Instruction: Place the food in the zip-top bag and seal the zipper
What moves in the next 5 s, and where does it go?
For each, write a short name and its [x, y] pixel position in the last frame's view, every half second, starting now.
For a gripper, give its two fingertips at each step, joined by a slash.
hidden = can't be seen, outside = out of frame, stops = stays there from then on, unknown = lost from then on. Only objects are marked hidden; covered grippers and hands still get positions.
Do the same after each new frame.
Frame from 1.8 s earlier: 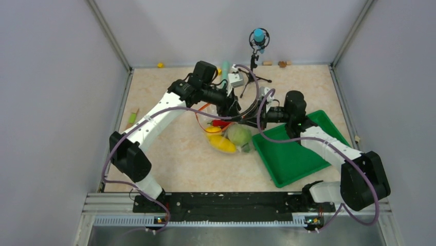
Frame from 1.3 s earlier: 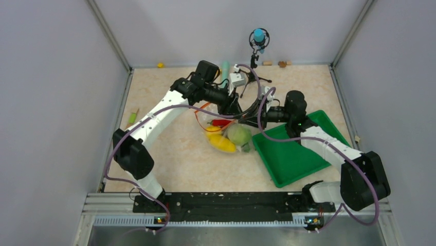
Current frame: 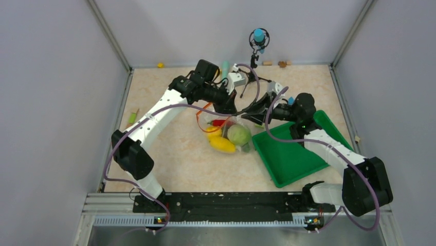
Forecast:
clear zip-top bag with orange zipper: [225, 131] [224, 129] [223, 129] [224, 130] [225, 129] [223, 124] [221, 114] [221, 113] [222, 118] [223, 114] [223, 112]
green cabbage: [239, 135] [238, 133] [238, 132] [239, 133] [238, 132] [229, 125] [211, 112] [207, 109] [213, 111] stops
yellow mango: [223, 144] [221, 141] [221, 141] [221, 140] [220, 139] [221, 134] [227, 126] stops
yellow lemon: [214, 133] [212, 131] [212, 130] [213, 129] [213, 128] [215, 123] [222, 112] [226, 110] [227, 115] stops
red chili pepper: [219, 123] [219, 121] [221, 120] [223, 121] [224, 121] [219, 121] [212, 122] [211, 124] [212, 127] [212, 124] [212, 123]
robot's left gripper: [236, 113]/[236, 113] [240, 111]/[240, 111] [240, 111]/[240, 111] [239, 109]/[239, 109] [235, 109]/[235, 109] [220, 91]/[220, 91] [203, 74]/[203, 74] [206, 89]/[206, 89] [195, 87]/[216, 82] [188, 82]/[204, 87] [197, 95]/[206, 101]
robot's right gripper: [241, 115]/[242, 110] [239, 120]/[240, 107] [232, 115]/[232, 113] [235, 113]/[235, 113] [236, 113]/[236, 113] [237, 111]/[244, 95] [228, 111]/[238, 98] [232, 101]/[233, 101] [233, 104]/[233, 104] [234, 104]/[234, 104] [232, 100]/[232, 100]

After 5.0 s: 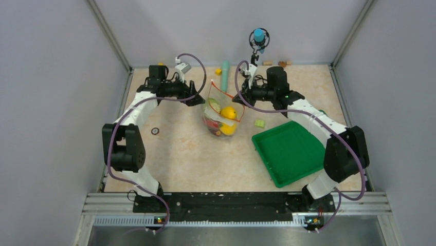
clear zip-top bag with orange zipper: [223, 112] [224, 111] [223, 113] [223, 113] [223, 113] [223, 113] [223, 113] [223, 114] [223, 115] [227, 121] [226, 125]
green cabbage: [213, 107] [211, 114] [207, 120] [208, 120] [208, 120] [208, 121] [208, 121] [208, 121] [207, 122] [212, 124] [211, 131]
yellow mango: [228, 127] [232, 122] [236, 118] [236, 118] [236, 118] [236, 118] [236, 119] [236, 119] [235, 120] [240, 125] [239, 131]
red chili pepper: [212, 123] [215, 126] [220, 128] [219, 128] [219, 128] [219, 129] [219, 129] [220, 129] [217, 129] [219, 134] [219, 140]
dark purple food item: [216, 130] [222, 129] [227, 130] [227, 130] [228, 130] [228, 130] [228, 130] [228, 130] [226, 131] [229, 135] [227, 141]
robot's left gripper: [196, 95]/[205, 101] [212, 110]/[219, 119] [222, 107]/[231, 114] [179, 95]/[194, 103] [194, 98]/[201, 107] [199, 98]/[202, 103] [204, 98]/[205, 101] [204, 102]/[205, 104] [206, 102]/[206, 102] [217, 108]/[217, 108] [216, 113]/[216, 113]
robot's right gripper: [232, 100]/[232, 100] [229, 88]/[229, 88] [224, 89]/[224, 89] [224, 90]/[224, 90] [224, 92]/[224, 92] [224, 93]/[224, 93] [223, 93]/[223, 93] [223, 95]/[223, 95] [224, 98]/[227, 88] [217, 102]/[219, 84] [214, 111]/[215, 97]

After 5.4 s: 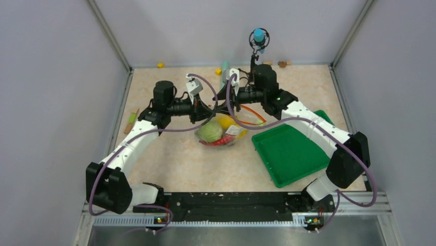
clear zip-top bag with orange zipper: [226, 126] [225, 126] [225, 126] [225, 126] [225, 126] [223, 127] [213, 122] [208, 119] [207, 120] [203, 134] [206, 134]
green cabbage: [211, 131] [210, 132] [210, 132] [210, 132] [210, 133] [207, 134] [198, 127] [192, 123] [192, 125] [186, 140] [189, 140]
yellow mango: [239, 131] [238, 133] [238, 133] [239, 133] [239, 133] [236, 132] [228, 127] [222, 124] [221, 126] [217, 142] [220, 142]
yellow lemon: [226, 122] [226, 123] [226, 122] [226, 122] [225, 122] [221, 123] [213, 118] [206, 115] [206, 117] [202, 132] [205, 134]
red chili pepper: [219, 141] [218, 142] [218, 141] [218, 142] [218, 143] [216, 143] [208, 137] [202, 132] [202, 133] [196, 150] [197, 149]
dark purple food item: [227, 142] [226, 143] [226, 143] [226, 143] [226, 143] [224, 143] [216, 139] [211, 135] [210, 136] [205, 153] [209, 154]
robot's left gripper: [216, 114]/[216, 114] [216, 114]/[216, 114] [215, 114]/[215, 114] [215, 114]/[215, 114] [214, 115]/[214, 115] [210, 115]/[210, 115] [197, 108]/[197, 108] [186, 103]/[186, 103] [184, 105]/[184, 105] [180, 117]/[180, 117] [189, 120]/[190, 120]
robot's right gripper: [211, 111]/[211, 101] [210, 111]/[210, 106] [209, 111]/[209, 107] [210, 109]/[210, 108] [212, 110]/[212, 110] [214, 112]/[214, 111] [229, 107]/[229, 107] [241, 106]/[242, 105] [242, 108]/[243, 107] [240, 125]/[240, 125] [243, 123]/[244, 122]

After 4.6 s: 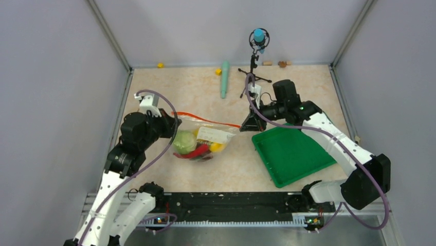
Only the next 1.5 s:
dark purple food item: [204, 156] [210, 154] [213, 152] [213, 152]
robot's left gripper: [180, 119]/[180, 119] [188, 118]/[189, 118] [173, 107]/[190, 100] [137, 103]/[156, 90]
robot's right gripper: [240, 128]/[241, 128] [245, 120]/[247, 118] [249, 114]/[261, 111] [273, 87]/[296, 88]

